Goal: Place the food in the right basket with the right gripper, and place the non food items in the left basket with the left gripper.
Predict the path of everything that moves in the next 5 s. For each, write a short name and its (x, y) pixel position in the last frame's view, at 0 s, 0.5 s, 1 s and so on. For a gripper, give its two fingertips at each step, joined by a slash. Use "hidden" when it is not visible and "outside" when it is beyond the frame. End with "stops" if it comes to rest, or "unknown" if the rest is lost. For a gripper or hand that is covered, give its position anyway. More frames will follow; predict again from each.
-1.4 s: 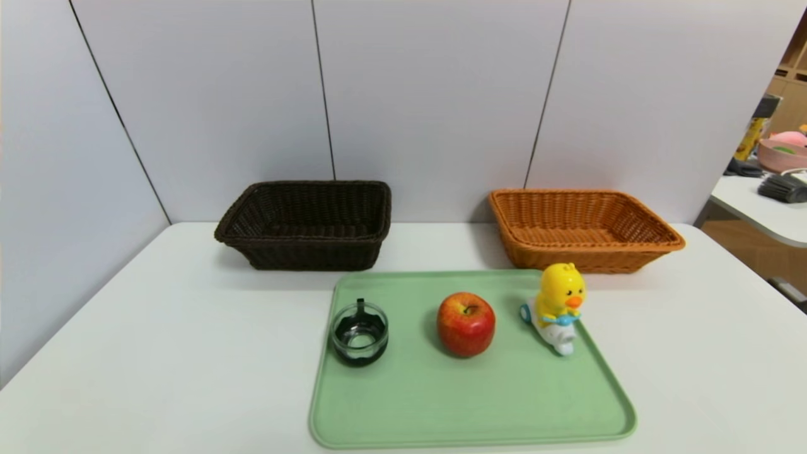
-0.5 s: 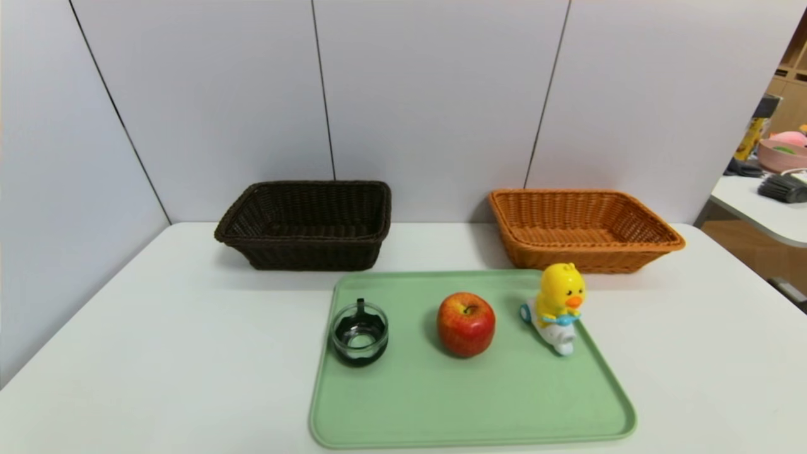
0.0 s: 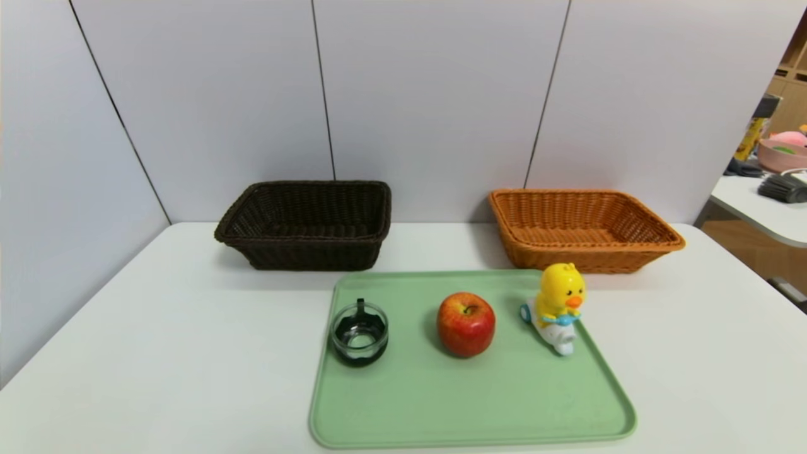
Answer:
left gripper: outside outside outside (80, 394)/(0, 347) (217, 313)/(154, 267) (307, 301)/(246, 261) (328, 312)/(273, 273) (357, 309)/(301, 275) (364, 317)/(310, 290) (368, 322)/(314, 298) (372, 324)/(318, 302)

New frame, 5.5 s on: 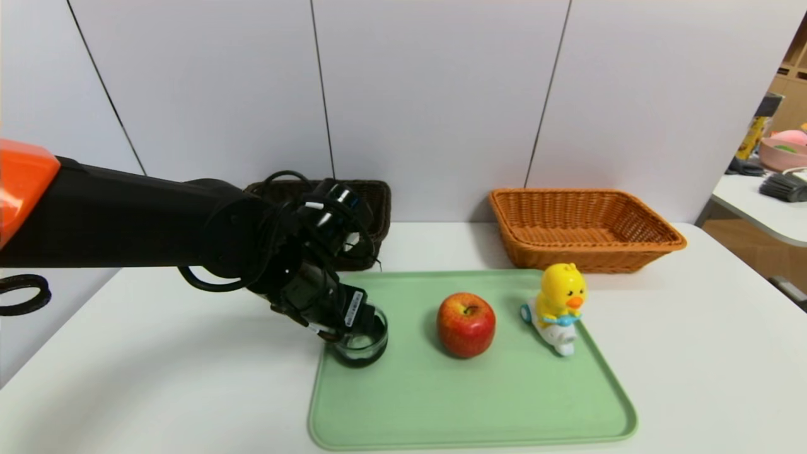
small glass cup: (359, 334) (359, 334) (359, 333) (356, 328) (354, 323) (347, 310) (325, 264) (303, 219) (290, 198) (291, 213) (290, 221)
left gripper: (376, 327)/(323, 305) (374, 327)/(331, 313) (372, 327)/(338, 318) (369, 321)/(336, 313) (366, 314)/(334, 307) (359, 300)/(329, 294) (338, 255)/(309, 252) (317, 211)/(289, 210) (304, 191)/(277, 191) (303, 208)/(277, 208) (301, 216)/(276, 216)

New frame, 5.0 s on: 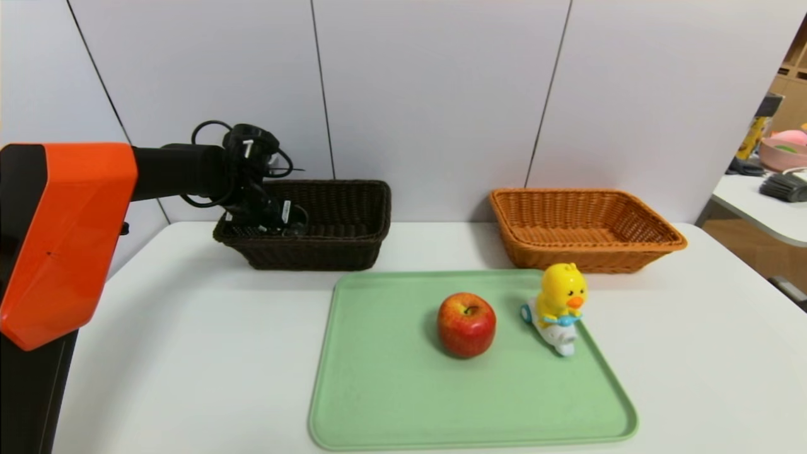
left gripper: (301, 216)/(276, 216) (305, 217)/(270, 216) (299, 206)/(264, 205) (298, 188)/(260, 187) (344, 197)/(298, 191) (425, 232)/(370, 217) (506, 268)/(442, 244) (554, 302)/(480, 274) (596, 335)/(512, 305) (618, 350)/(527, 320) (614, 340)/(522, 313)

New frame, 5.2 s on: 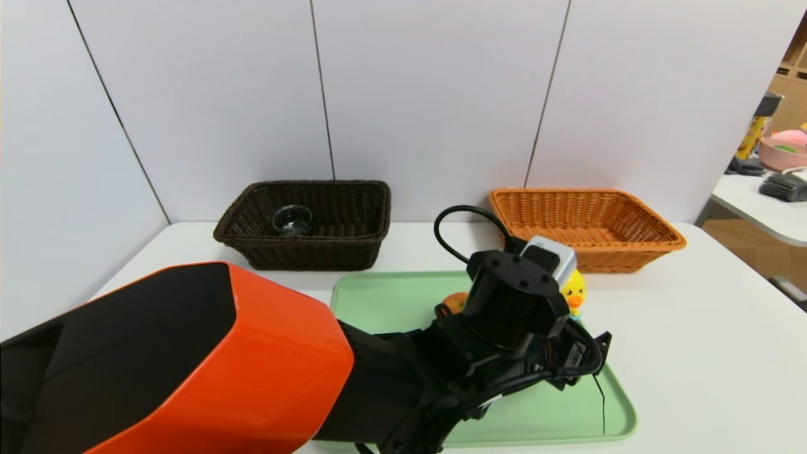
yellow duck toy: (556, 308) (556, 308) (556, 308) (556, 308) (556, 308) (556, 308) (556, 307) (557, 304) (559, 301) (564, 289) (554, 249)
left gripper: (610, 334)/(520, 310) (617, 326)/(527, 307) (608, 324)/(520, 308) (603, 315)/(517, 303) (601, 311)/(516, 301) (603, 310)/(519, 301) (598, 311)/(525, 303) (586, 313)/(537, 306) (585, 310)/(538, 305) (592, 298)/(544, 293) (581, 260)/(531, 255)

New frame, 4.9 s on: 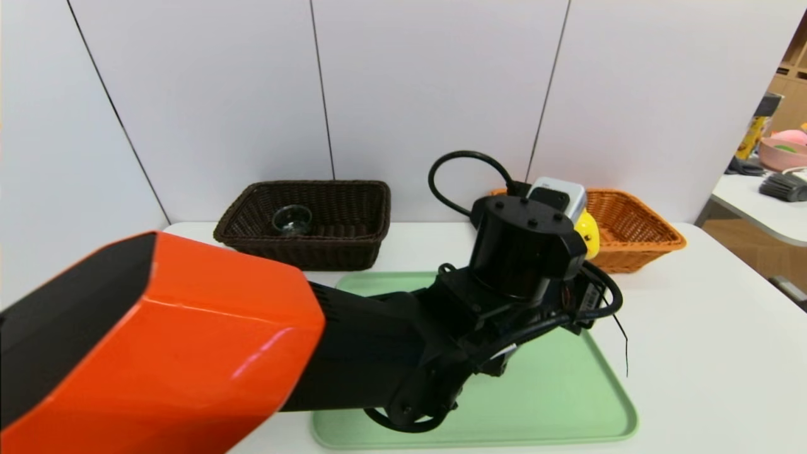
yellow duck toy: (569, 260) (456, 181) (366, 161) (345, 180) (350, 193) (350, 199) (351, 207) stops
left gripper: (596, 270)/(546, 265) (478, 193)/(434, 191) (383, 170)/(346, 170) (363, 187)/(328, 187) (368, 199)/(331, 198) (370, 201)/(326, 200) (370, 196)/(318, 195) (358, 185)/(299, 184) (294, 197)/(219, 189) (202, 258)/(119, 238) (120, 357)/(48, 326)

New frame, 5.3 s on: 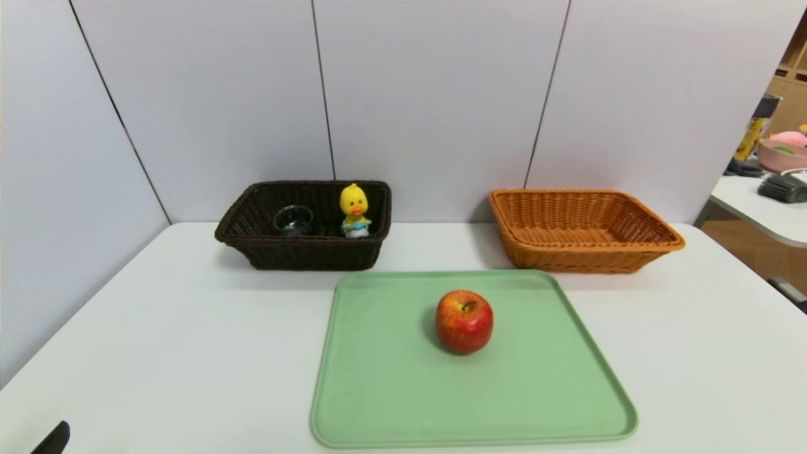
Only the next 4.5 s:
right gripper: outside outside outside outside outside outside outside outside (699, 343)/(764, 309) (583, 304)/(639, 268)

